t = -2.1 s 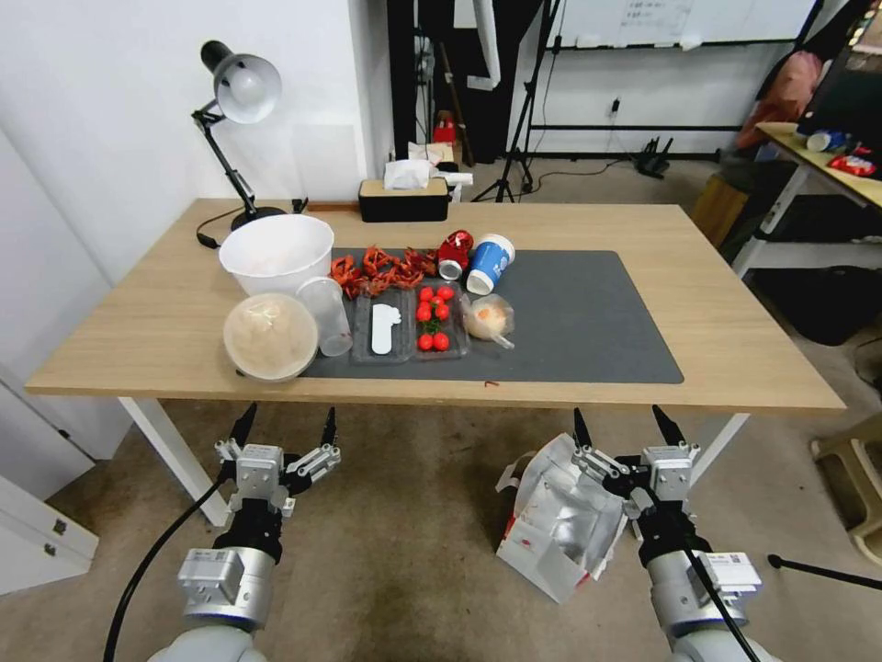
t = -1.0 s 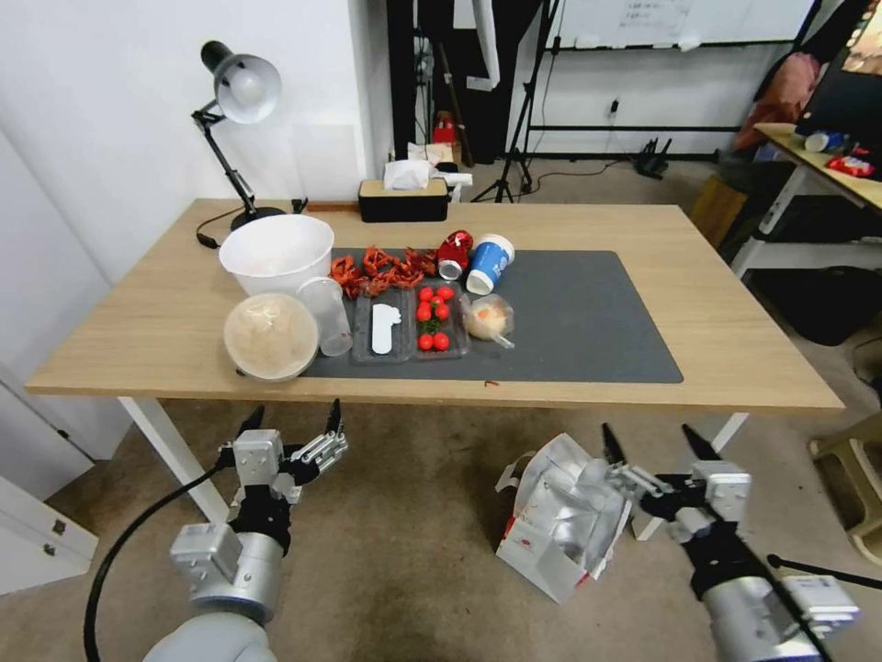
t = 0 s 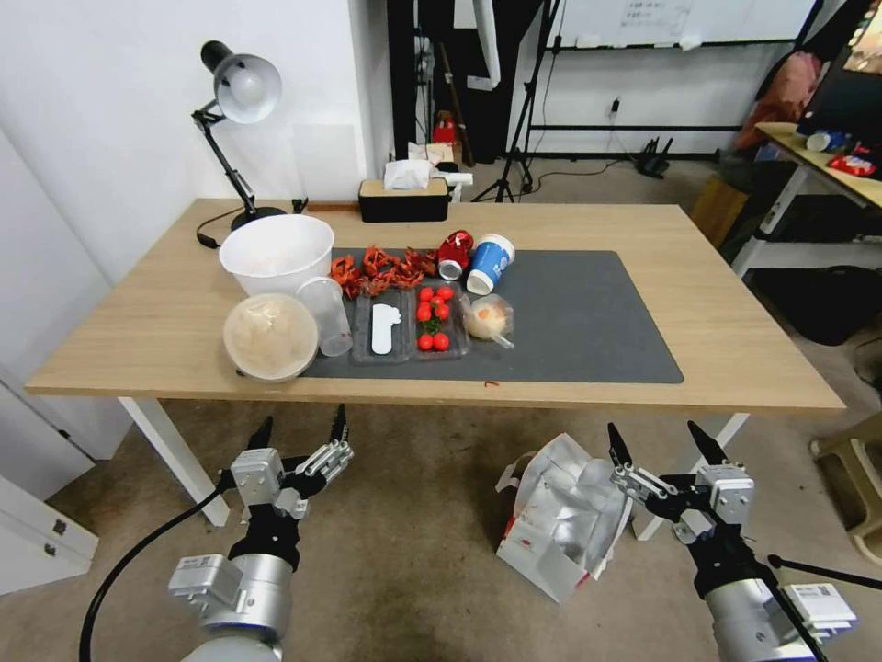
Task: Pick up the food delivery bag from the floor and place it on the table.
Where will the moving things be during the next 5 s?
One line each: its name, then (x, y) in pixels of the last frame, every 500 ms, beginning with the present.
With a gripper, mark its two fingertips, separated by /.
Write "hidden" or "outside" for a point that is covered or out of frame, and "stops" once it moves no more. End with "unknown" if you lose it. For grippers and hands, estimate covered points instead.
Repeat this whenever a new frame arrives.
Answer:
white and red delivery bag: (562, 517) (564, 514) (566, 511) (568, 509) (571, 504) (573, 501) (576, 496) (579, 492) (581, 488) (584, 484) (587, 480)
robot's left gripper: (276, 416)/(345, 405) (267, 417)/(338, 406) (268, 420)/(338, 410) (264, 421)/(335, 411) stops

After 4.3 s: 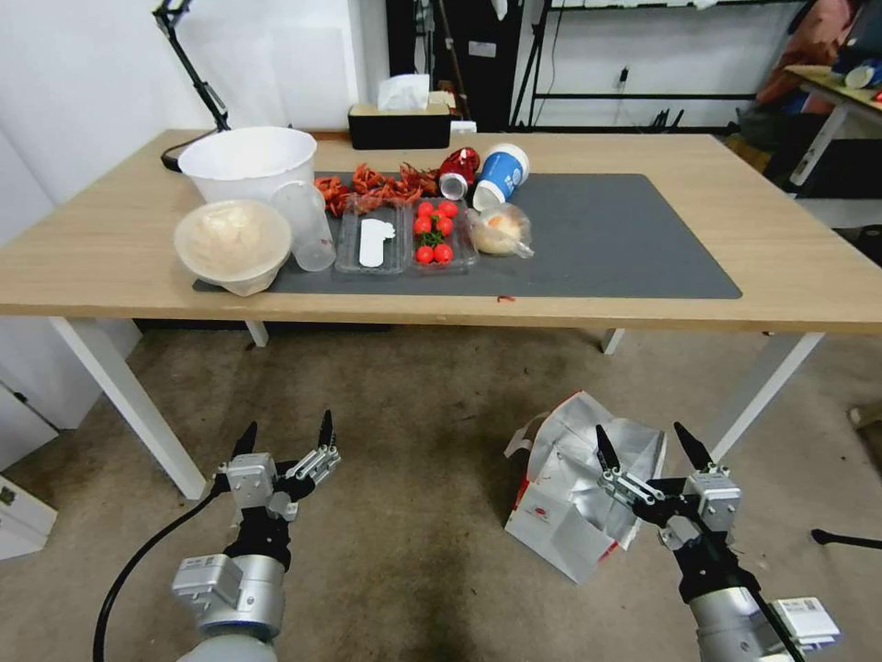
white and red delivery bag: (583, 485) (586, 481) (588, 477) (591, 473) (594, 468) (597, 463) (601, 458) (604, 453) (607, 447) stops

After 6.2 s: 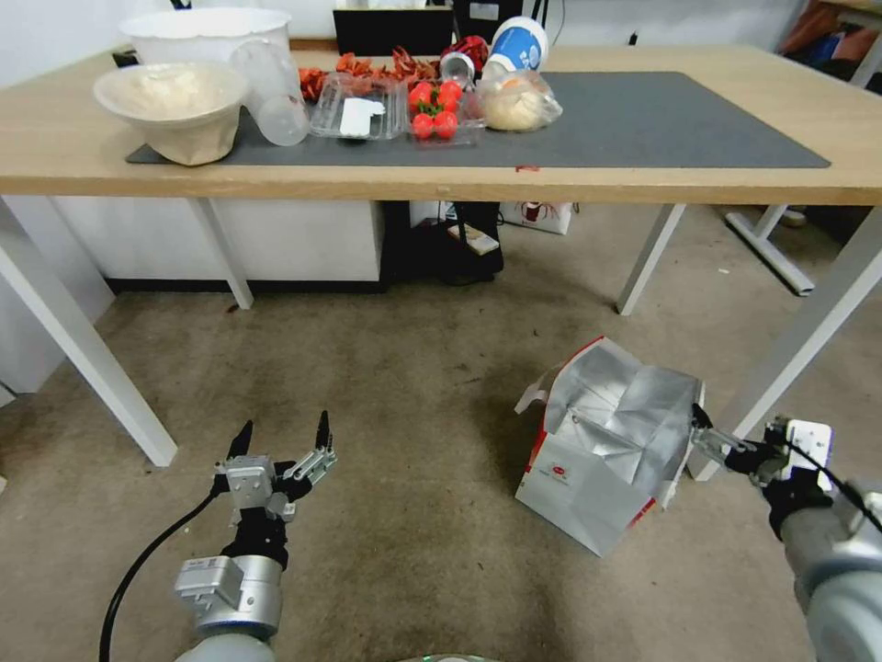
white and red delivery bag: (609, 444) (609, 444) (609, 444) (608, 444) (606, 444) (606, 459) (605, 473) (610, 494) (617, 516) (623, 538) (610, 538)
robot's left gripper: (254, 422)/(326, 412) (252, 426)/(324, 416) (249, 430)/(320, 418) (249, 431)/(320, 419) (248, 429)/(319, 416) (248, 428)/(318, 416) (242, 427)/(313, 413) (235, 427)/(307, 411) (232, 426)/(304, 409) (237, 424)/(308, 409) (240, 422)/(310, 405)
robot's right gripper: (776, 419)/(694, 405) (743, 421)/(676, 404) (702, 434)/(642, 421) (682, 442)/(629, 428) (671, 438)/(641, 429) (661, 434)/(661, 434) (628, 411)/(628, 411) (616, 405)/(616, 405) (612, 444)/(612, 444) (611, 452)/(611, 452) (604, 459)/(604, 459)

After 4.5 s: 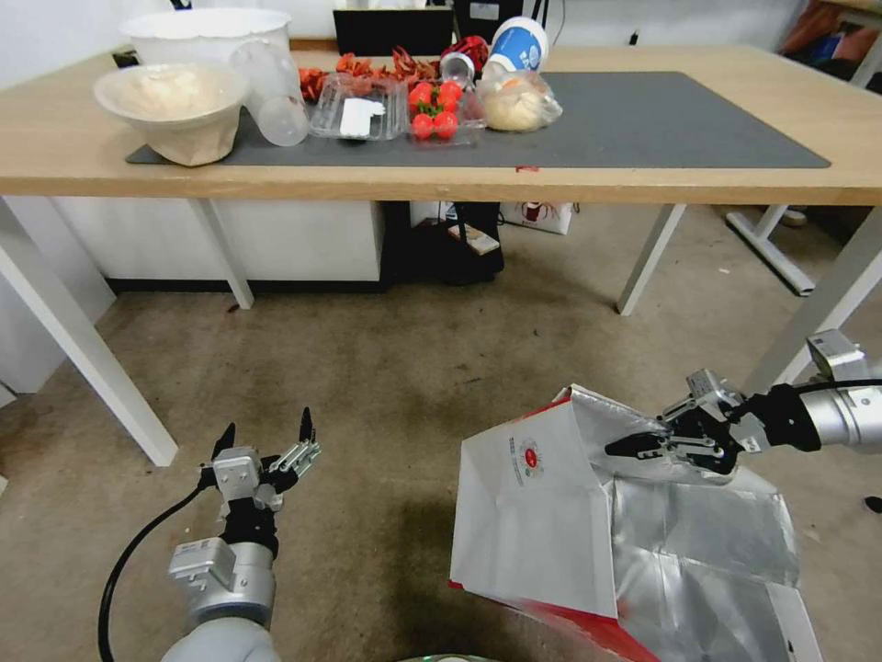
white and red delivery bag: (623, 538) (610, 538) (607, 541) (601, 548) (601, 549) (604, 550) stops
robot's right gripper: (611, 452)/(611, 452) (604, 459)/(604, 459) (601, 461)/(601, 461) (596, 471)/(596, 471) (595, 470)/(595, 471) (596, 470)/(596, 470) (596, 474)/(596, 475) stops

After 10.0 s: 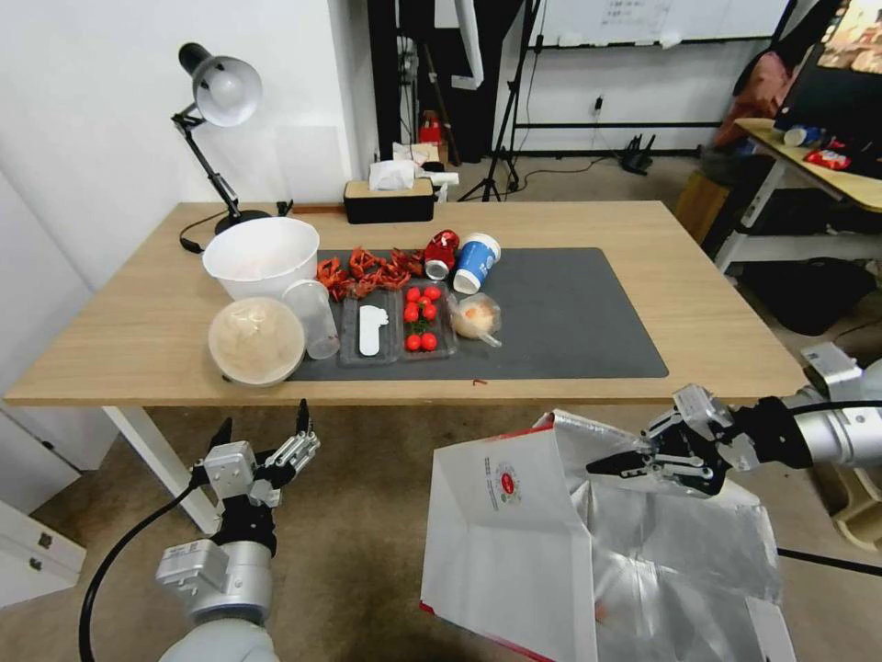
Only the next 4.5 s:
white and red delivery bag: (597, 548) (586, 465) (554, 273) (637, 213) (661, 216) (647, 238) (648, 243) (642, 245) (630, 254) (623, 259)
robot's right gripper: (592, 473)/(592, 473) (604, 376)/(604, 376) (614, 205)/(614, 205) (707, 133)/(706, 133) (736, 183)/(736, 183) (708, 201)/(708, 201) (718, 221)/(717, 220) (709, 236)/(709, 235) (714, 225)/(702, 217) (749, 228)/(703, 202)

